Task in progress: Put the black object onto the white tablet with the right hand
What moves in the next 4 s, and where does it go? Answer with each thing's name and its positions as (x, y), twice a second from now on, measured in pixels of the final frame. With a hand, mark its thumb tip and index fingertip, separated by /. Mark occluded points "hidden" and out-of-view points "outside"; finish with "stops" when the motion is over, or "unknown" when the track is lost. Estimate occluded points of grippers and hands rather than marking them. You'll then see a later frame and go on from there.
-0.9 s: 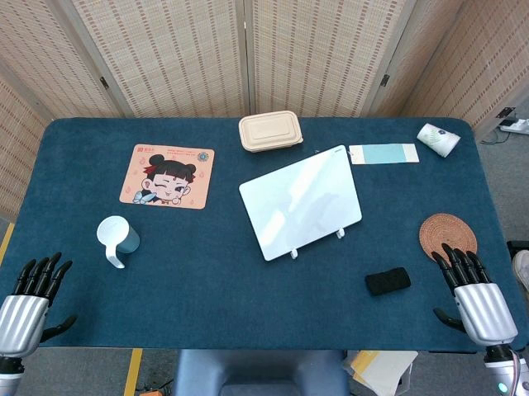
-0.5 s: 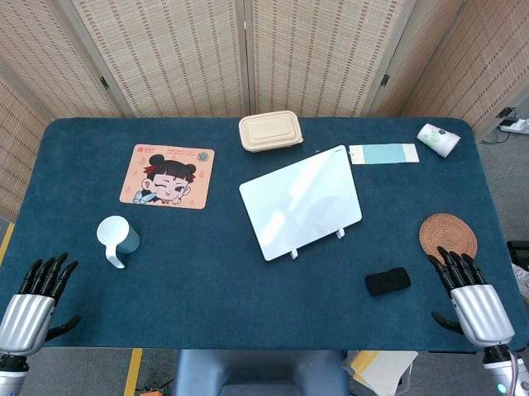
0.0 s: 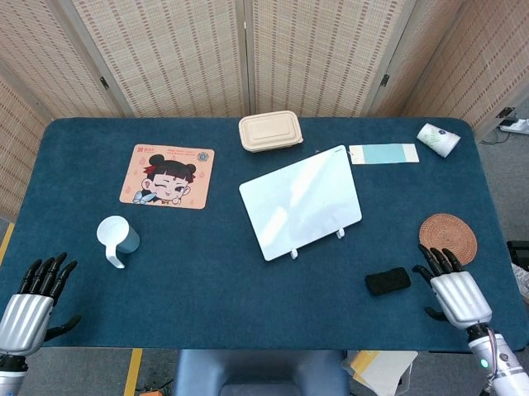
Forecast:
black rectangular eraser: (388, 281) (388, 281) (388, 281) (385, 276) (370, 250) (338, 219) (324, 207) (321, 204) (321, 204)
left hand: (80, 317)/(76, 262) (79, 318)/(74, 262) (77, 318)/(71, 262) (76, 317)/(70, 262) (77, 317)/(70, 262) (76, 318)/(69, 262) stops
right hand: (426, 309)/(413, 269) (412, 299)/(398, 262) (400, 296)/(388, 261) (393, 285)/(385, 255) (377, 259)/(373, 230) (344, 228)/(343, 201) (329, 217)/(330, 189) (330, 218)/(328, 183) (342, 232)/(336, 189)

